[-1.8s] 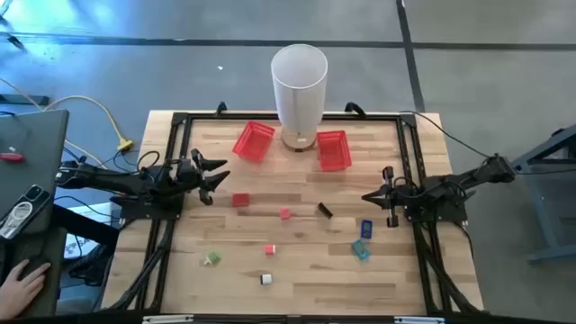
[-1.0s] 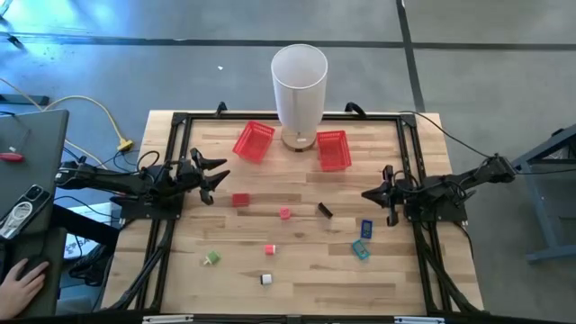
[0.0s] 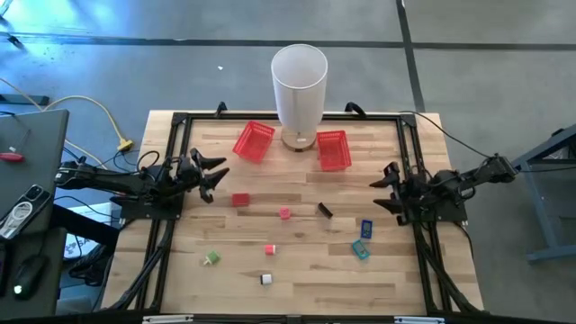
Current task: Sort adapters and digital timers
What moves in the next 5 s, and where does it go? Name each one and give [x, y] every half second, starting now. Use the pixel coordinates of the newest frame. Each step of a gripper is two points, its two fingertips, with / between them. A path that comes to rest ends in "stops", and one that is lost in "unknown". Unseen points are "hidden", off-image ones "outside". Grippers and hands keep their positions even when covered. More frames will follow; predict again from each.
robot's right gripper: [373, 200]/[369, 186] [373, 206]/[368, 189] [360, 198]/[359, 182] [357, 207]/[359, 194] [352, 221]/[353, 208] [342, 224]/[344, 212] [338, 224]/[340, 211] [336, 220]/[339, 207] [327, 220]/[330, 207] [326, 216]/[329, 203] [326, 211]/[327, 206]

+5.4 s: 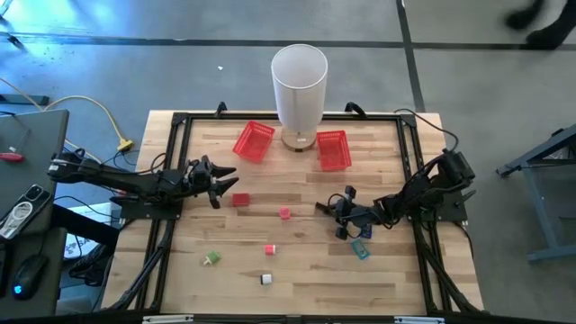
black digital timer: [323, 209] [321, 205] [322, 200] [321, 200] [321, 202] [316, 207] [309, 208] [305, 205] stops
robot's left gripper: [236, 171]/[239, 180] [243, 177]/[245, 186] [254, 176]/[255, 185] [256, 172]/[257, 180] [259, 172]/[261, 188] [259, 169]/[261, 187] [278, 183]/[281, 206] [284, 191]/[286, 212] [300, 194]/[301, 212] [303, 193]/[304, 212] [303, 197]/[303, 209]
robot's right gripper: [325, 210]/[326, 207] [322, 209]/[323, 206] [323, 204]/[323, 201] [323, 204]/[323, 201] [323, 205]/[323, 202] [317, 212]/[317, 209] [311, 212]/[311, 209] [307, 207]/[307, 205] stops

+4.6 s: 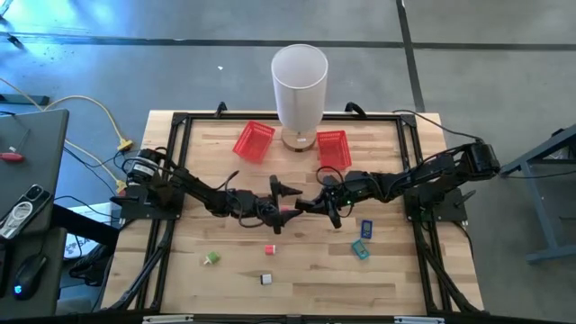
black digital timer: [303, 205] [303, 204] [292, 192] [281, 179] [265, 160] hidden hidden hidden hidden hidden [257, 154]
robot's left gripper: [303, 194]/[303, 212] [303, 198]/[303, 208] [303, 197]/[303, 207] [291, 188]/[293, 198] [254, 156]/[260, 162] [246, 144]/[253, 147] [252, 142]/[259, 145] [252, 141]/[260, 146] [254, 137]/[265, 146] [261, 163]/[265, 177] [246, 186]/[245, 201]
robot's right gripper: [306, 210]/[306, 208] [306, 210]/[306, 208] [305, 209]/[306, 201] [308, 210]/[310, 196] [310, 211]/[313, 197] [311, 212]/[313, 198] [311, 213]/[313, 198] stops

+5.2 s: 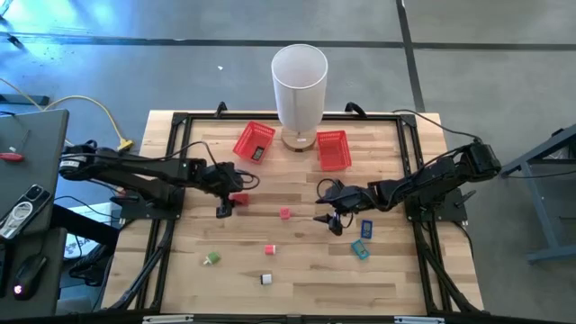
red digital timer: [240, 200] [240, 200] [240, 200] [240, 200] [240, 200] [240, 200] [241, 199] [241, 199] [242, 199] [251, 199] [264, 200]
robot's left gripper: [244, 188]/[243, 202] [243, 190]/[243, 204] [243, 191]/[242, 205] [242, 192]/[242, 205] [240, 193]/[240, 207] [239, 194]/[239, 207] [238, 194]/[239, 207] [243, 194]/[244, 207] [247, 196]/[247, 206] [252, 194]/[253, 204] [268, 193]/[269, 205]

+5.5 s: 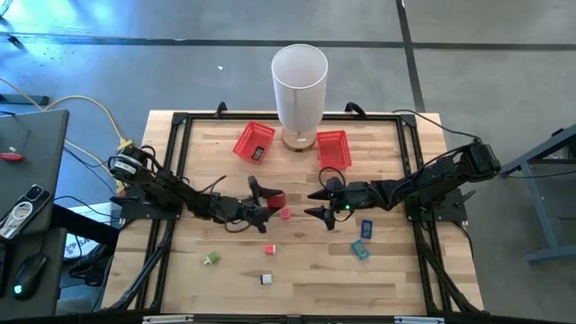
red digital timer: [276, 201] [285, 201] [293, 201] [300, 200] [302, 198] [305, 197] [305, 196] [306, 198] [308, 197] [326, 184] [343, 167]
robot's left gripper: [283, 193]/[285, 204] [295, 189]/[296, 200] [305, 192]/[306, 203] [308, 193]/[309, 204] [311, 189]/[312, 200] [313, 189]/[314, 201] [313, 190]/[314, 202] [313, 190]/[313, 204] [313, 191]/[313, 210] [306, 195]/[309, 214] [304, 196]/[308, 216]
robot's right gripper: [304, 210]/[307, 198] [302, 202]/[306, 190] [302, 202]/[306, 190] [302, 201]/[306, 189] [302, 200]/[306, 188] [302, 199]/[305, 188] [303, 198]/[305, 192] [303, 199]/[305, 194] [304, 201]/[305, 196] [321, 190]/[324, 184] [343, 166]/[349, 162]

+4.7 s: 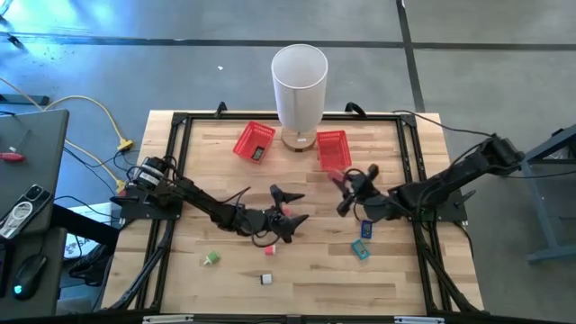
red digital timer: [337, 176] [347, 160] [337, 148] [330, 147] stops
robot's left gripper: [305, 196]/[309, 215] [303, 196]/[307, 216] [299, 197]/[304, 216] [296, 198]/[301, 216] [296, 198]/[301, 217] [296, 198]/[301, 217] [295, 198]/[301, 217] [295, 199]/[300, 218] [294, 197]/[300, 216] [293, 197]/[299, 215] [289, 204]/[294, 221]
robot's right gripper: [334, 178]/[338, 173] [343, 159]/[348, 156] [331, 148]/[336, 145] [328, 142]/[332, 140] [326, 142]/[333, 139] [321, 144]/[327, 139] [317, 173]/[319, 167] [322, 190]/[323, 183] [321, 189]/[323, 181] [321, 194]/[324, 177] [327, 193]/[333, 171]

